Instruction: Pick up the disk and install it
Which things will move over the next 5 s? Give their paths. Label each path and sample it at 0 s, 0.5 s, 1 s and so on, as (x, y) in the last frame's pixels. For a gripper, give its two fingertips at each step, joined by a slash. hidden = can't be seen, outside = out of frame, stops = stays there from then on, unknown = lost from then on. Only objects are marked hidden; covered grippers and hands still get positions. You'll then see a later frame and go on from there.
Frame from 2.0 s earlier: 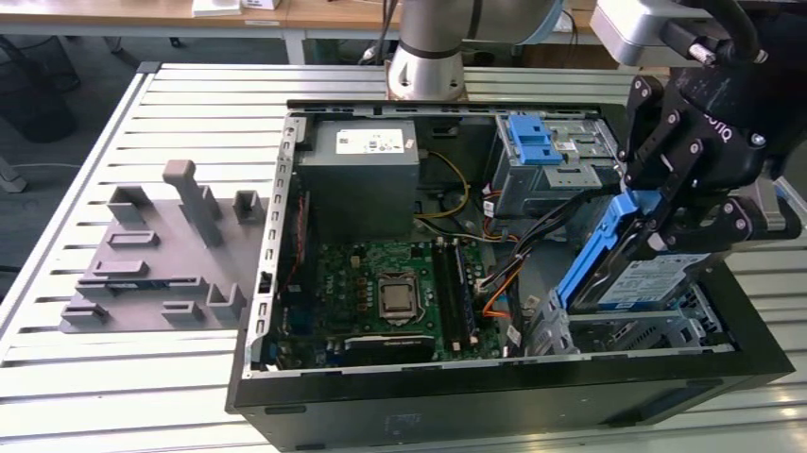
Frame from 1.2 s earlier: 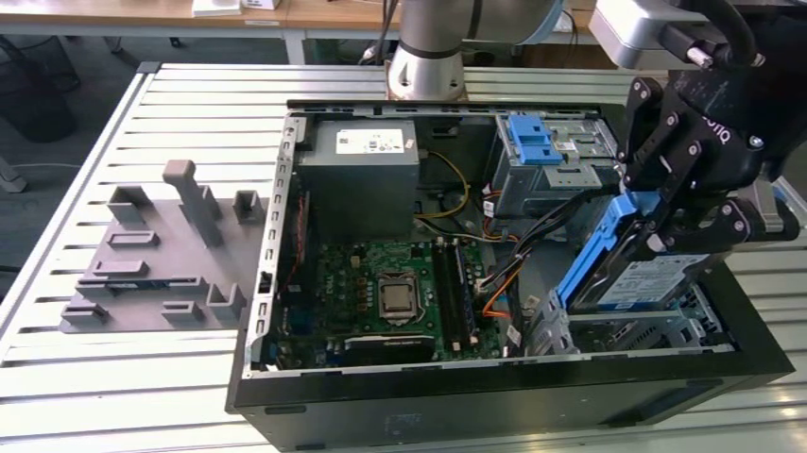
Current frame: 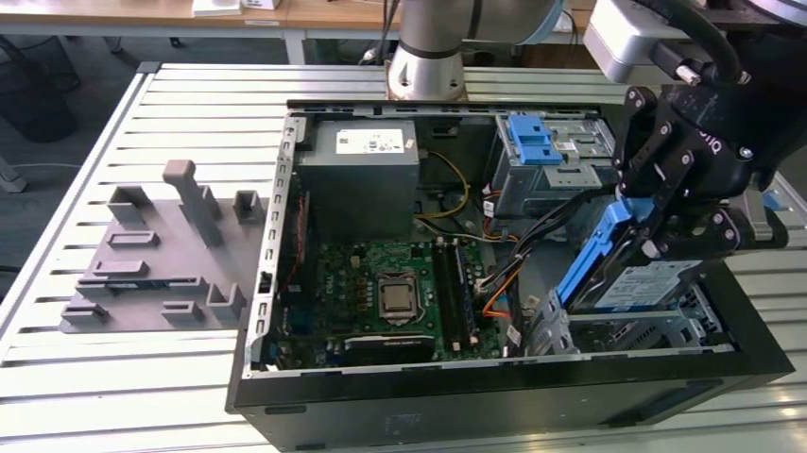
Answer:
hard disk in blue caddy: (647, 260) (645, 263) (644, 264) (643, 265) (642, 267) (641, 269) (639, 271) (637, 272) stops
black robot gripper: (627, 262)/(620, 243) (624, 265)/(618, 246) (623, 267)/(616, 248) (622, 268)/(616, 249) (620, 270)/(614, 251) (618, 273)/(612, 254) (616, 275)/(610, 256) (615, 276)/(608, 257) stops

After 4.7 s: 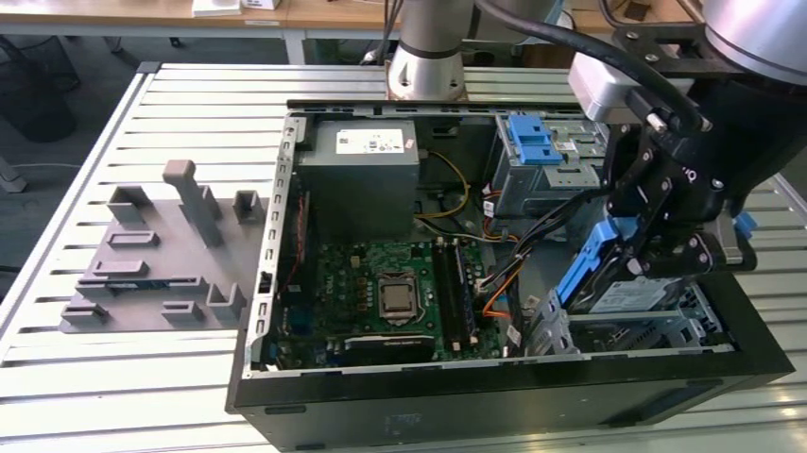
hard disk in blue caddy: (634, 276) (633, 277) (632, 279) (630, 282) (627, 284) (625, 287) (619, 295) (612, 305) (604, 316) (599, 322) (598, 323)
black robot gripper: (612, 279)/(605, 260) (610, 282)/(604, 263) (608, 284)/(602, 265) (606, 287)/(600, 268) (604, 289)/(598, 270) (601, 292)/(596, 273) (599, 294)/(594, 275) (598, 296)/(593, 277) stops

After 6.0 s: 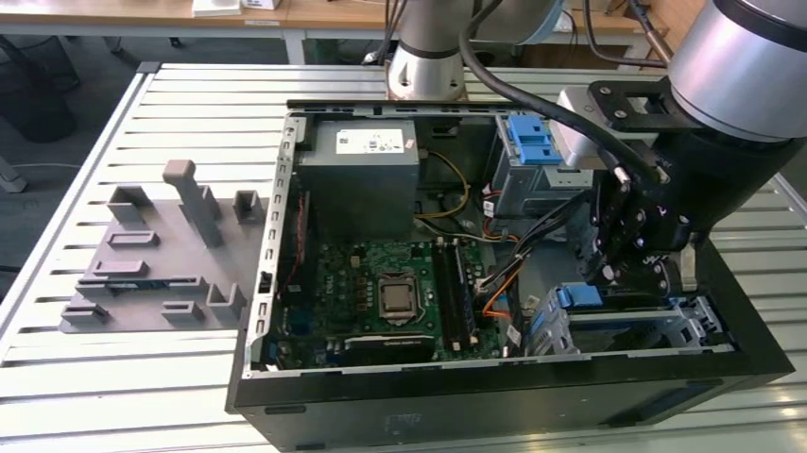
black robot gripper: (590, 283)/(586, 273) (598, 283)/(595, 273) (606, 283)/(603, 273) (614, 282)/(612, 273) (623, 282)/(620, 273) (630, 279)/(627, 270) (634, 276)/(631, 267) (642, 272)/(640, 264) (651, 267)/(648, 260) (649, 261)/(646, 253) (643, 253)/(641, 245)

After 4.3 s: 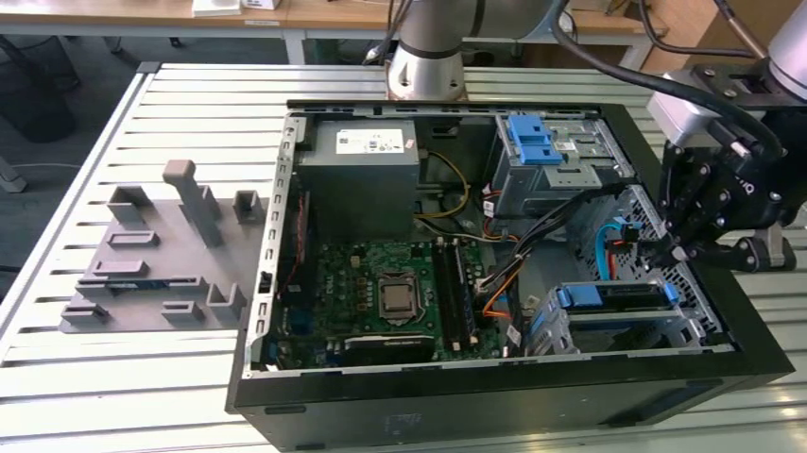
black robot gripper: (651, 264)/(648, 257) (645, 256)/(643, 249) (642, 251)/(640, 244) (641, 248)/(638, 240) (641, 250)/(638, 242) (641, 251)/(639, 244) (641, 252)/(639, 244) (641, 252)/(638, 244) stops

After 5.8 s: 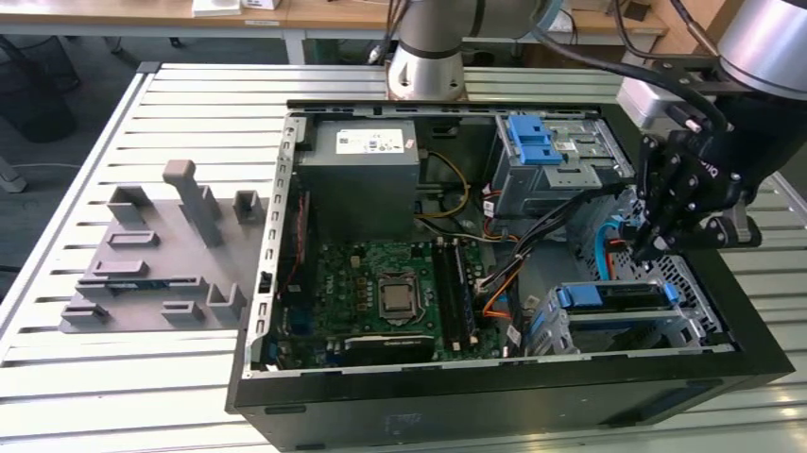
black robot gripper: (634, 259)/(632, 252) (632, 264)/(630, 256) (630, 268)/(628, 260) (631, 272)/(629, 265) (632, 277)/(630, 269) (633, 281)/(631, 274) stops

